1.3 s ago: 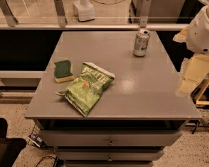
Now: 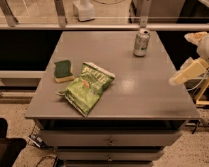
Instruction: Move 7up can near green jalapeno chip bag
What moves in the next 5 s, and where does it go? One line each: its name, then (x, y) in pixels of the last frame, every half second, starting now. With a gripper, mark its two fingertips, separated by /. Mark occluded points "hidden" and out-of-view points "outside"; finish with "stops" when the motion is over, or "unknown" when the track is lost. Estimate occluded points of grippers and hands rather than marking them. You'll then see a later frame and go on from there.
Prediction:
white robot gripper with yellow fingers: (171, 82)/(185, 36) (163, 66)/(188, 25) (159, 59)/(188, 19) (155, 55)/(184, 18) (147, 51)/(173, 17) (139, 47)/(161, 17) (136, 46)/(156, 19) (134, 47)/(154, 22) (133, 47)/(148, 27) (133, 45)/(142, 32) (133, 43)/(137, 34)

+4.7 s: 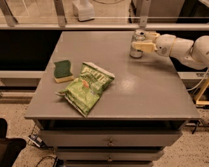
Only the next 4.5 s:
silver 7up can: (138, 44) (137, 44) (136, 44) (136, 43) (142, 39) (140, 51) (138, 63) (136, 73) (132, 80) (131, 79)
white robot gripper with yellow fingers: (133, 45)/(140, 34) (132, 43)/(137, 34) (131, 43)/(136, 34) (131, 42)/(136, 33) (136, 39)/(142, 29) (134, 52)/(140, 40) (132, 64)/(139, 50) (129, 75)/(137, 60) (126, 82)/(133, 67) (125, 81)/(132, 66)

